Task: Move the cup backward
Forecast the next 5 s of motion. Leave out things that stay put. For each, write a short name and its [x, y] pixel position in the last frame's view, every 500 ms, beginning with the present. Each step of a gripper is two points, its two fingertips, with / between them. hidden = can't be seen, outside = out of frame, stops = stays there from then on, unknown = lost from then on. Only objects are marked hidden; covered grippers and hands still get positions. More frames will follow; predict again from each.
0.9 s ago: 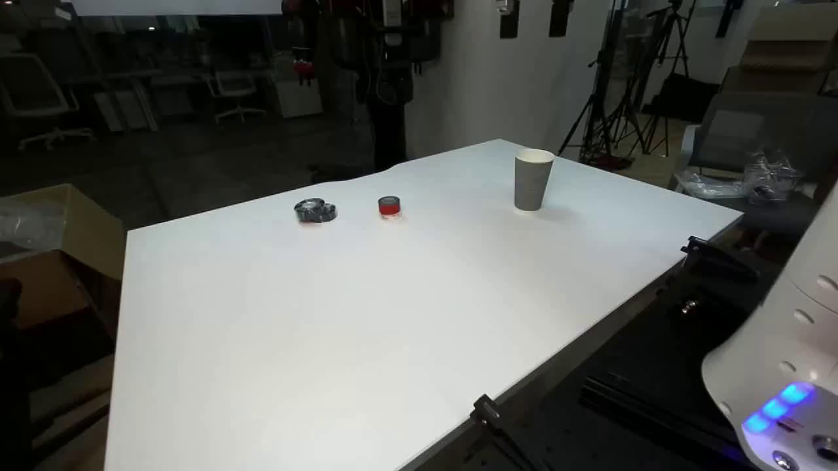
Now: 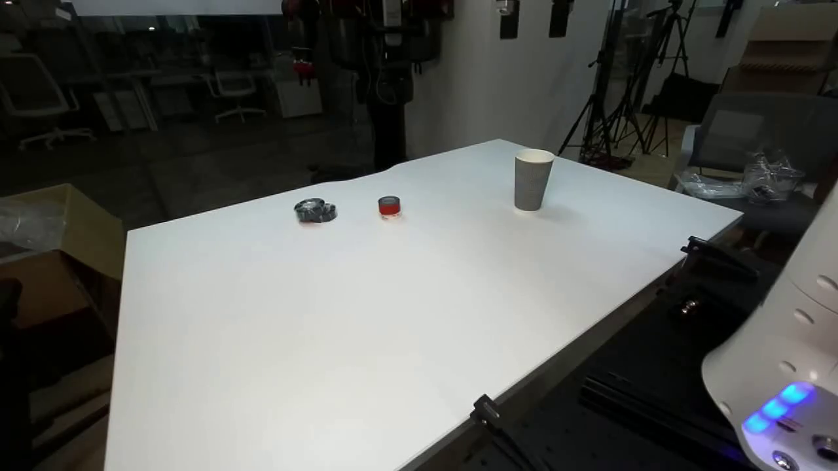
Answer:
robot gripper: [508, 38]/[558, 35] [509, 46]/[545, 45] [534, 67]/[543, 68] [517, 78]/[528, 68] [513, 99]/[523, 85] [517, 125]/[523, 110] [521, 151]/[524, 136] [535, 161]/[535, 147] [544, 164]/[543, 151] [541, 172]/[540, 160] [536, 176]/[536, 168]

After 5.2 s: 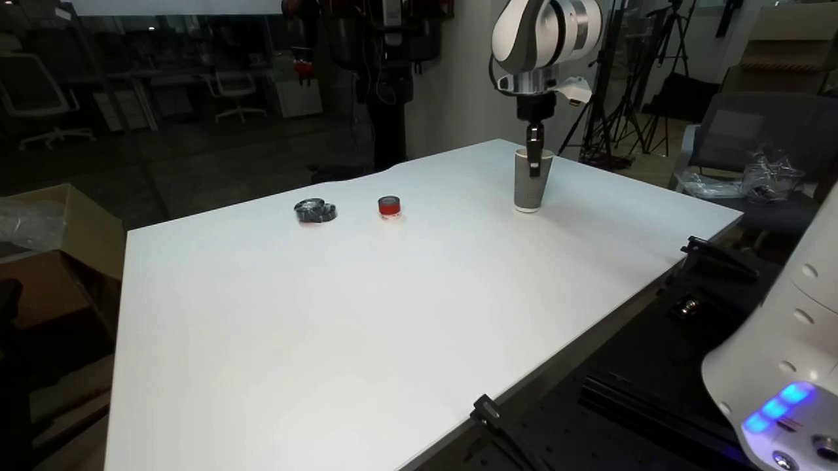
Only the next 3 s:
gray paper cup: [532, 179] [525, 168] [507, 165] [484, 165] [461, 165] [456, 169] [451, 172]
robot gripper: [534, 177]/[534, 171] [524, 167]/[524, 163] [506, 164]/[506, 160] [483, 164]/[484, 160] [460, 164]/[462, 160] [455, 169]/[457, 163] [451, 175]/[451, 167]

